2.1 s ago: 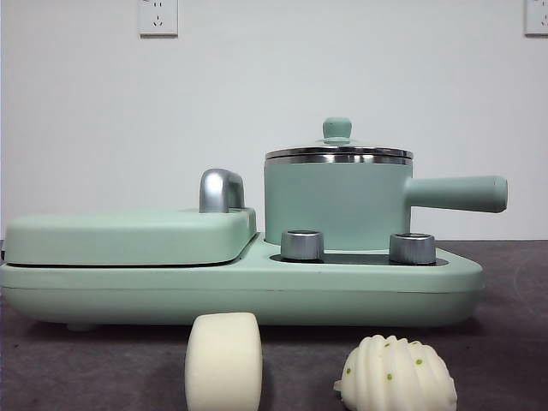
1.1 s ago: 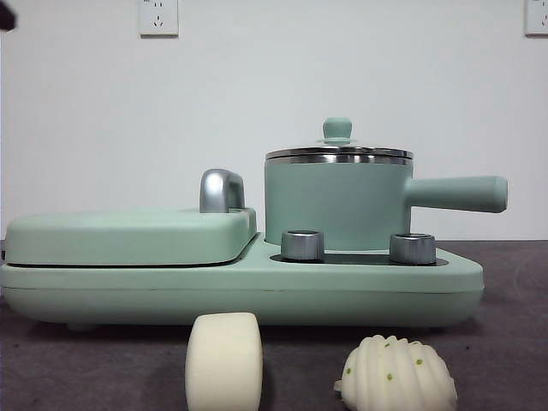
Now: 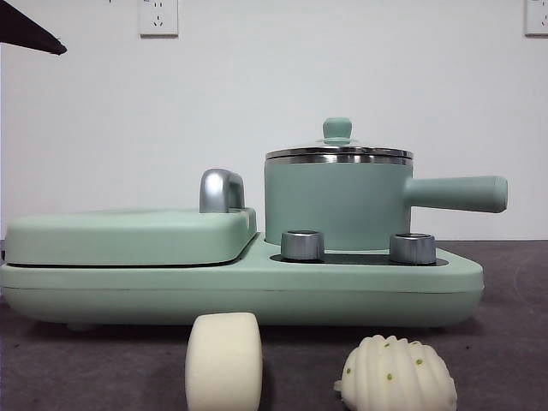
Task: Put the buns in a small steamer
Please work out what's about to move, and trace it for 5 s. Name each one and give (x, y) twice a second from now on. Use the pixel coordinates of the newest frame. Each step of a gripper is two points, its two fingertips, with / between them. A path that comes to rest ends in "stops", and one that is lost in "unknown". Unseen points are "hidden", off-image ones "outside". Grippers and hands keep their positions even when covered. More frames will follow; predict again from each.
glass lid with green knob: (338, 144) (338, 144) (338, 144) (338, 144) (338, 144) (338, 144) (339, 130) (338, 85) (254, 94) (190, 103) (179, 104)
left gripper: (65, 51)/(110, 1) (88, 58)/(134, 5) (175, 74)/(218, 20) (270, 88)/(314, 44) (316, 117)/(368, 96) (320, 140)/(366, 132) (327, 122)/(354, 118) (324, 72)/(352, 65) (245, 80)/(269, 78) (183, 90)/(205, 89) (172, 92)/(195, 90)
right gripper: outside outside outside outside outside outside outside outside (372, 7)/(460, 70) (209, 107)/(332, 196) (145, 263)/(288, 289)

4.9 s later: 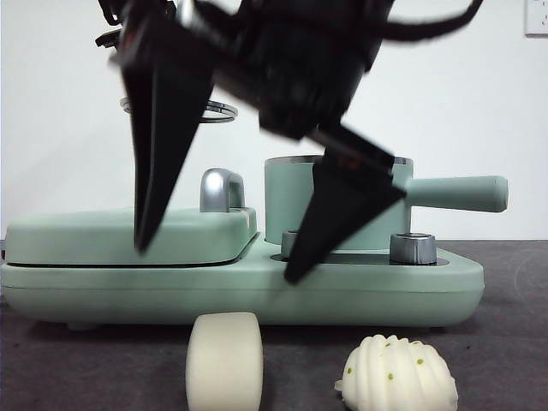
glass lid with green knob: (179, 104) (180, 104) (181, 105) (172, 105) (165, 106) stops
smooth white bun: (223, 366) (228, 365) (224, 343) (231, 189) (283, 127) (327, 144) hidden hidden hidden hidden hidden
left gripper: (172, 92)/(195, 90) (174, 92)/(197, 90) (174, 92)/(197, 91) (165, 92)/(187, 91) (158, 93)/(181, 92) stops
right gripper: (140, 252)/(289, 281) (180, 342)/(278, 345) (193, 334)/(259, 329) (205, 184)/(256, 181) (266, 121)/(304, 124) (312, 146)/(341, 148) (305, 174)/(334, 176) (300, 176)/(341, 181) (286, 165)/(343, 176) (283, 150)/(342, 162) (317, 36)/(382, 60)

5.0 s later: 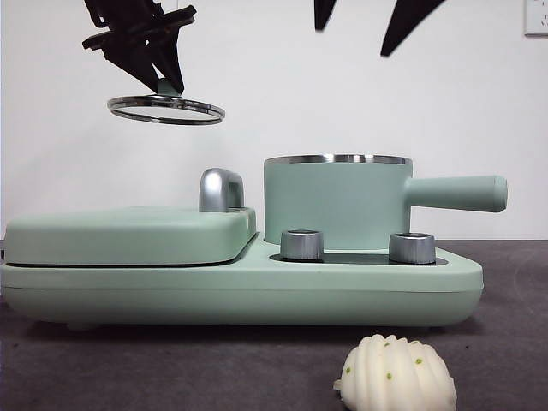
ridged bun with green specks: (397, 379) (397, 379) (397, 379) (397, 379) (392, 381) (367, 268) (357, 103) (360, 94) hidden hidden hidden
right gripper: (319, 31)/(384, 56) (370, 6)/(447, 54) (358, 293)/(460, 289) (359, 397)/(462, 365) (372, 409)/(437, 376) (347, 280)/(407, 256) (341, 105)/(387, 98) (349, 108)/(382, 103) (352, 171)/(380, 168) (344, 183)/(383, 181) (333, 178)/(386, 181)

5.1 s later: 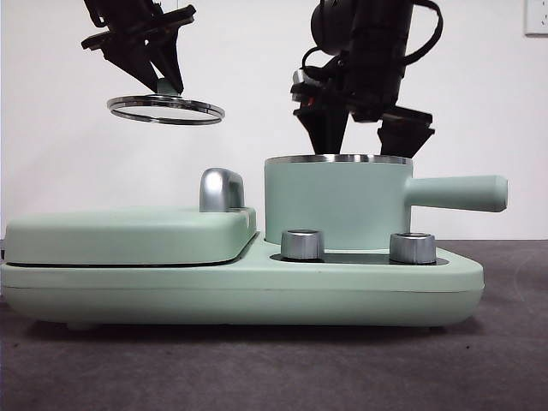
glass lid with green knob: (165, 106) (166, 106) (197, 104) (265, 97) (315, 105) (333, 128) (338, 143) stops
left gripper: (158, 93)/(181, 92) (159, 93)/(182, 92) (187, 90)/(211, 88) (251, 79)/(279, 77) (300, 87)/(330, 84) (321, 116)/(349, 112) (326, 137)/(354, 134) (297, 97)/(339, 78) (262, 46)/(320, 9) outside outside
right gripper: (330, 177)/(387, 181) (316, 120)/(368, 129) outside outside outside outside outside outside outside outside outside

